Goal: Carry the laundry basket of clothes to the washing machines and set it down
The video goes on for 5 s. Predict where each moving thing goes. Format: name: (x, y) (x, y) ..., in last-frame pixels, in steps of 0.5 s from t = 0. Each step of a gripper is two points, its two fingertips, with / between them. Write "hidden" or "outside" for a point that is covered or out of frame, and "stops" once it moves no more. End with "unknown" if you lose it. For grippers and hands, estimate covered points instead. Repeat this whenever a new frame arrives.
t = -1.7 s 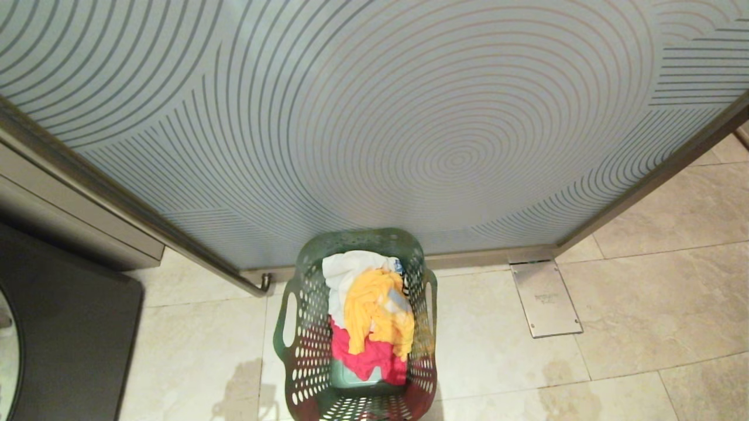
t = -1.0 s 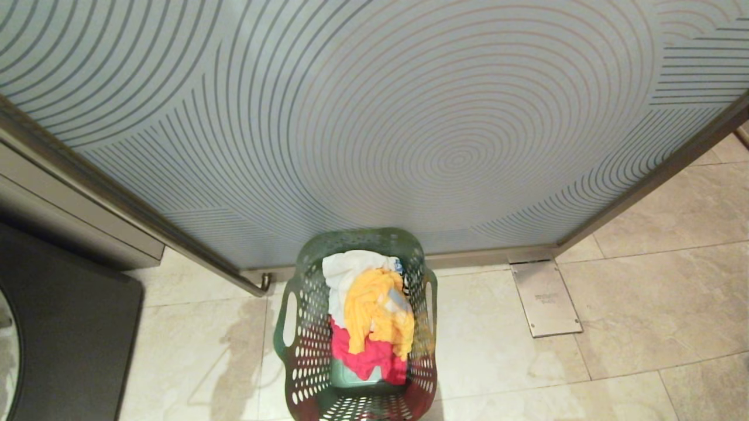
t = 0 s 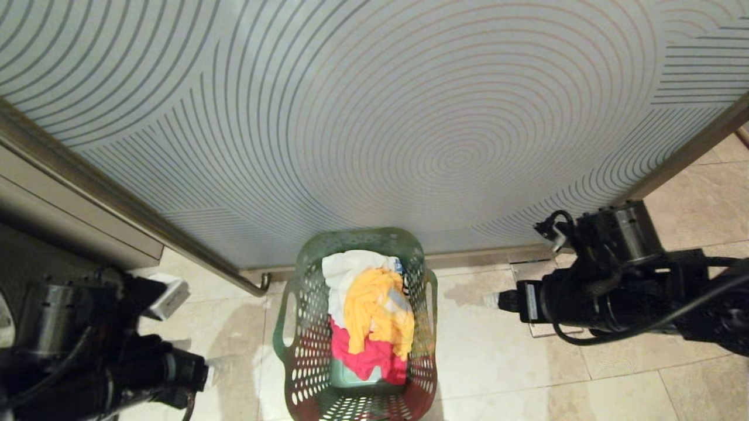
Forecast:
left gripper: (232, 366)/(222, 361) (263, 358)/(253, 352) (294, 350)/(283, 342) (323, 340)/(311, 331) (342, 324)/(325, 319) (345, 324)/(327, 319) (346, 324)/(329, 319) (341, 320)/(332, 318) (344, 315)/(337, 314) (336, 313)/(330, 311) (308, 323)/(303, 321)
right gripper: (482, 299)/(488, 302) (451, 292)/(459, 294) (420, 284)/(430, 286) (394, 280)/(406, 281) (389, 288)/(407, 288) (387, 291)/(406, 291) (385, 287)/(403, 288) (399, 292)/(407, 293) (402, 289)/(408, 290) (401, 285)/(407, 287) (393, 293)/(398, 296)

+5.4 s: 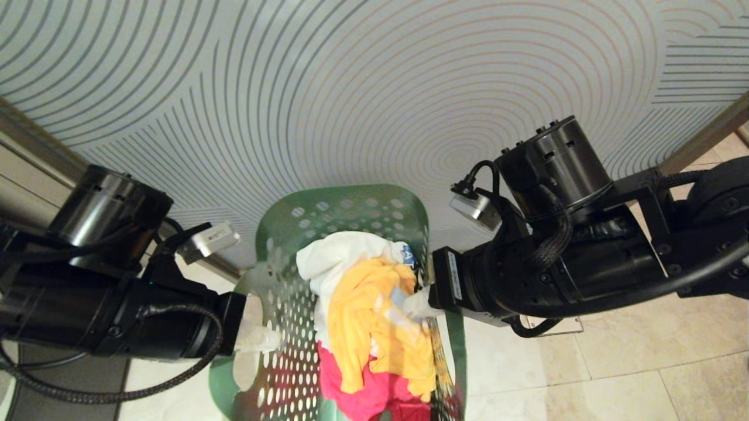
green laundry basket with clothes: (348, 325) (343, 323) (343, 324) (341, 325) (340, 328) (339, 335) (341, 347) (341, 353) (343, 358) stops
left gripper: (280, 340)/(275, 338) (277, 342)/(273, 340) (276, 347)/(272, 345) (271, 355)/(266, 352) (267, 363)/(262, 361) (264, 373)/(260, 371) (264, 384)/(259, 382) (266, 391)/(261, 389) (265, 400)/(261, 398) (263, 406)/(258, 403) (256, 416)/(251, 413)
right gripper: (404, 305)/(408, 308) (407, 305)/(412, 308) (407, 304)/(412, 306) (408, 301)/(413, 303) (408, 301)/(413, 304) (407, 307)/(412, 309) (408, 316)/(413, 318) (409, 325)/(414, 327) (411, 330)/(416, 333) (413, 336)/(418, 338) (419, 342)/(423, 345)

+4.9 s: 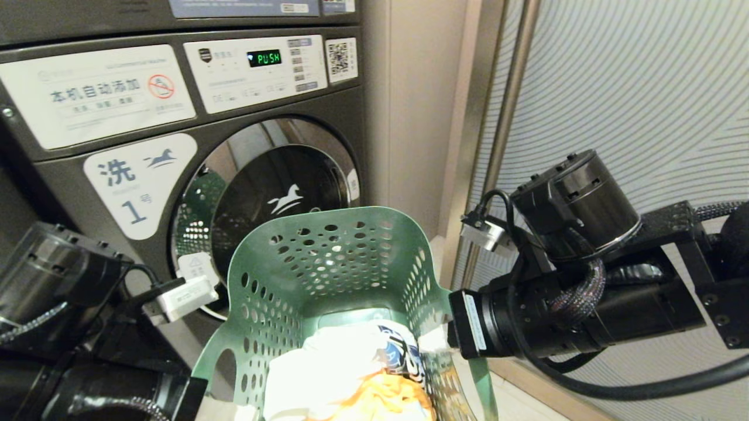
green laundry basket with clothes: (342, 364) (338, 363) (336, 363) (334, 364) (332, 364) (340, 362) (384, 360) (460, 354) (525, 353) (545, 358) (537, 358)
left gripper: (256, 415)/(252, 413) (252, 418)/(247, 416) (249, 420)/(245, 418) (246, 420)/(241, 419) (243, 420)/(238, 420) (246, 420)/(241, 420) (300, 387)/(295, 385) (400, 354)/(395, 353) (485, 351)/(480, 350) (503, 354)/(498, 353) (501, 355)/(496, 354)
right gripper: (419, 341)/(424, 344) (417, 347)/(421, 349) (415, 350)/(420, 352) (415, 352)/(419, 354) (416, 353)/(421, 355) (422, 350)/(427, 352) (463, 339)/(468, 341) (526, 331)/(531, 333) (583, 334)/(587, 336) (609, 345)/(614, 347) (595, 343)/(600, 345)

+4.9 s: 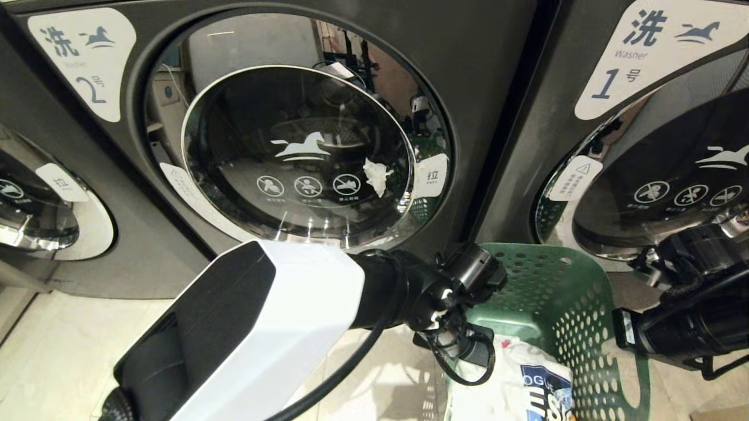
green laundry basket with clothes: (542, 359) (525, 354) (520, 349) (520, 345) (520, 342) (521, 342) (506, 337) (512, 334) (536, 334) (555, 334) (559, 332)
left gripper: (502, 354)/(497, 353) (497, 355)/(492, 354) (490, 355)/(486, 354) (494, 357)/(488, 355) (500, 356)/(483, 351) (489, 349)/(467, 342) (452, 325)/(427, 322) (450, 313)/(423, 311) (477, 313)/(450, 308) (498, 306)/(471, 300) (494, 270)/(470, 266)
right gripper: (602, 344)/(606, 346) (578, 340)/(582, 342) (570, 334)/(575, 337) (574, 328)/(579, 330) (575, 325)/(580, 327) (577, 325)/(581, 328) (588, 326)/(593, 329) (602, 325)/(607, 328) (613, 323)/(620, 327) (622, 319)/(630, 324) (618, 307)/(628, 313)

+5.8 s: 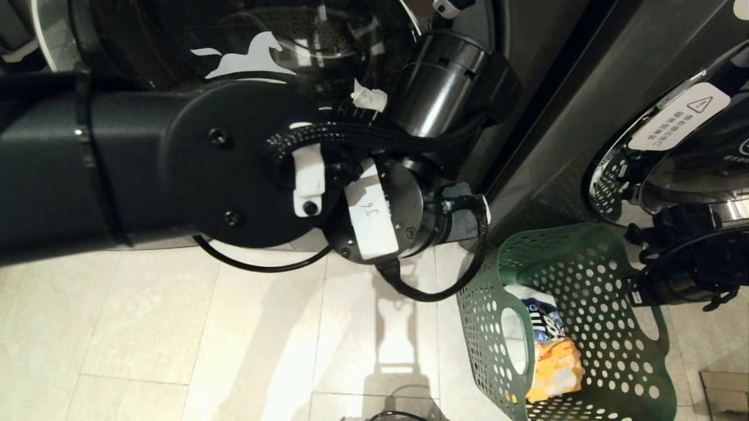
left gripper: (488, 213)/(467, 212) (425, 245)/(405, 244) (362, 276)/(344, 277) (311, 302)/(295, 303) outside outside outside outside outside outside outside
right gripper: (612, 287)/(625, 296) (655, 305)/(668, 315) (698, 323)/(710, 334) (733, 338)/(744, 350) outside outside outside outside outside outside outside

